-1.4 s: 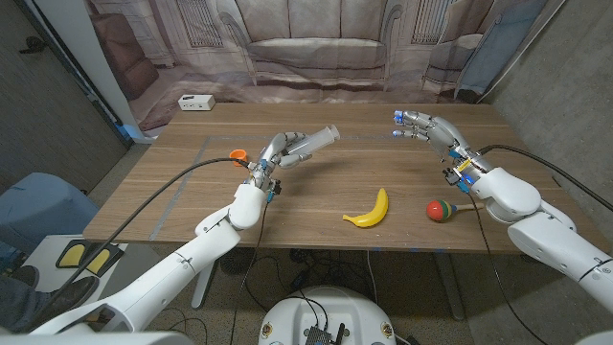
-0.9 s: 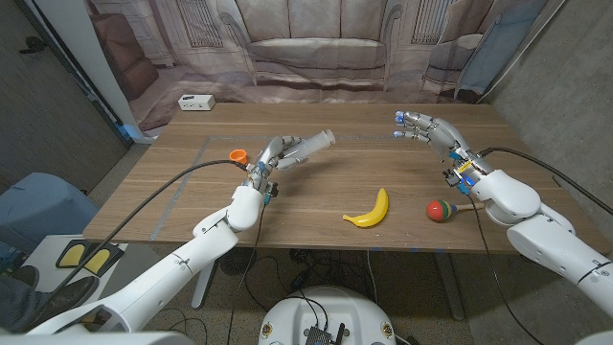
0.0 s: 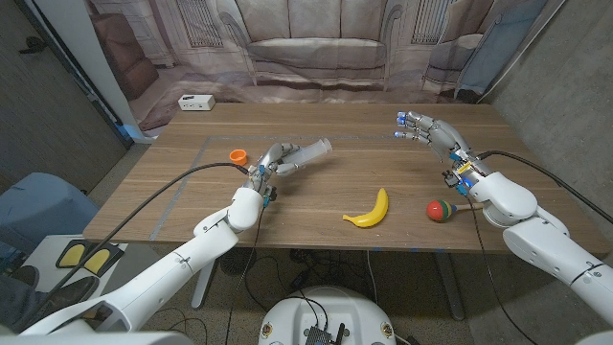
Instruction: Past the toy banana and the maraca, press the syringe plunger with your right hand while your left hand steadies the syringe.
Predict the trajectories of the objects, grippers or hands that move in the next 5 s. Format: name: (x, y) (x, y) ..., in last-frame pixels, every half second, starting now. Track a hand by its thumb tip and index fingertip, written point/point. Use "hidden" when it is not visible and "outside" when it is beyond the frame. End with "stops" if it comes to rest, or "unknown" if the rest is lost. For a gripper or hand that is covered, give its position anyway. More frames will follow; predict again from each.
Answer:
left hand: (304, 166)/(301, 149) (302, 169)/(299, 152) (301, 172)/(298, 154) (300, 174)/(297, 157) (300, 174)/(297, 157) (302, 174)/(299, 156) (304, 173)/(300, 157) (302, 173)/(298, 157) (300, 169)/(293, 153) (300, 162)/(289, 146) (299, 153)/(287, 138)

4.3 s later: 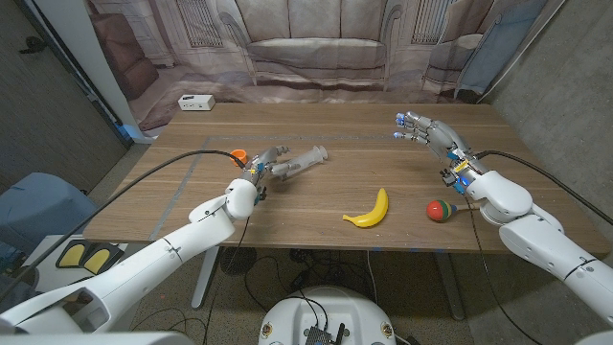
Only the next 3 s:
left hand: (300, 166)/(289, 149) (300, 157)/(288, 142) (297, 147)/(284, 132) (293, 133)/(281, 121) (288, 123)/(277, 113) (280, 116)/(272, 110) (275, 112)/(269, 108)

